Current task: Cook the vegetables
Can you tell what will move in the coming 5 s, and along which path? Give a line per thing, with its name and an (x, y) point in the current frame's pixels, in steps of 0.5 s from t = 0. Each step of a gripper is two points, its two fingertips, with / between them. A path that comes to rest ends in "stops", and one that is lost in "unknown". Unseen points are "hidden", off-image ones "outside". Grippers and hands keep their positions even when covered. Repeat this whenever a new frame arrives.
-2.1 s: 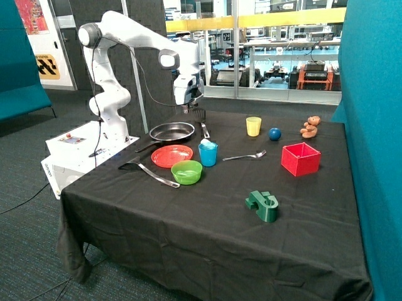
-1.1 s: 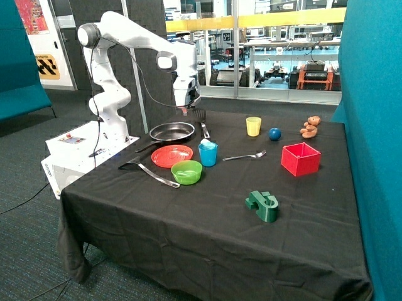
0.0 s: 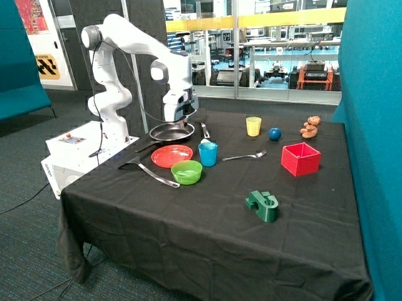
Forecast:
gripper: (184, 127)/(184, 127) (184, 133)/(184, 133) (183, 139)/(183, 139) (182, 146)/(183, 145) (181, 150)/(186, 148) (181, 157)/(186, 154) (180, 166)/(187, 161) (181, 171)/(188, 166) (181, 175)/(188, 170) (181, 177)/(188, 173) (181, 179)/(187, 174)

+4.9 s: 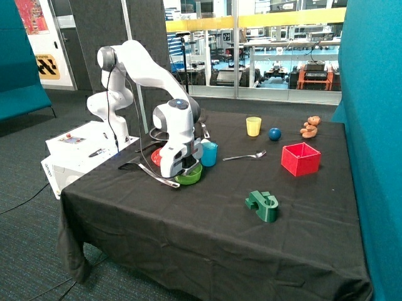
green toy vegetable: (187, 174) (187, 174) (187, 173) (187, 171) (187, 168) (187, 162) (187, 150) (188, 139) (187, 130) (183, 126) (178, 122)
gripper: (181, 179)/(187, 174) (182, 179)/(187, 175) (183, 177)/(187, 173) (182, 176)/(185, 173) (181, 174)/(184, 171) (183, 163)/(186, 161) (184, 150)/(186, 148) (183, 139)/(185, 137) (184, 132)/(185, 130) (182, 127)/(182, 125) (176, 125)/(177, 123)

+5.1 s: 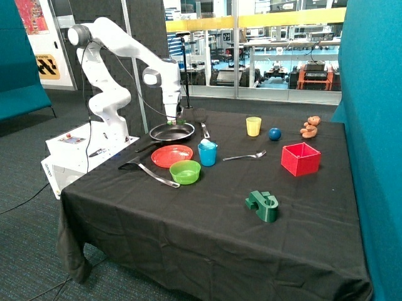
green toy vegetable: (177, 122) (171, 117) (169, 124) (169, 132) (168, 132) (166, 134) (163, 137) stops
gripper: (175, 124)/(176, 122) (170, 119)/(170, 118) (168, 126)/(169, 124) (168, 134)/(169, 132) (167, 135)/(168, 133) (166, 134)/(167, 132) (166, 133)/(167, 130) (171, 128)/(173, 123) (177, 127)/(181, 122) (178, 129)/(185, 124) (183, 131)/(191, 126)

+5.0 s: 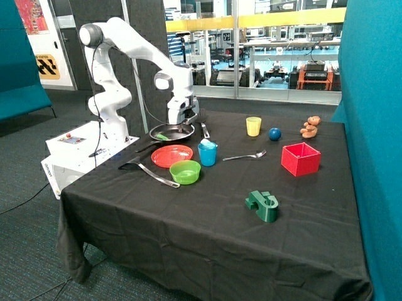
white toy vegetable: (208, 144) (208, 144) (208, 144) (208, 144) (208, 144) (208, 145) (208, 145) (208, 145) (208, 144) (206, 137) (200, 129)
gripper: (183, 131)/(191, 126) (191, 134)/(199, 128) (198, 138)/(205, 132) (202, 143)/(210, 136) (204, 147)/(211, 140) (205, 149)/(212, 142) (206, 150)/(211, 144) (207, 149)/(210, 145) (205, 148)/(209, 145) (203, 141)/(206, 138) (196, 134)/(199, 130)

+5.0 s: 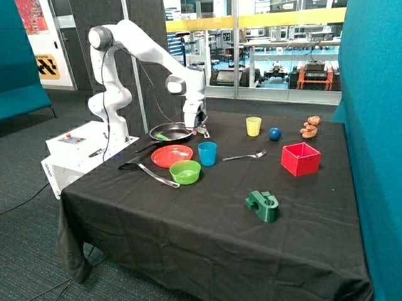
white toy vegetable: (200, 129) (191, 122) (180, 119) (176, 119) (173, 121) (172, 127) (173, 130) (174, 133) stops
gripper: (196, 134)/(199, 130) (188, 126)/(190, 123) (178, 123)/(180, 120) (173, 122)/(174, 119) (171, 126)/(171, 123) (171, 131)/(172, 128) (174, 134)/(174, 131) (174, 134)/(175, 131) (174, 135)/(174, 129) (173, 130)/(174, 125) (173, 125)/(173, 123)

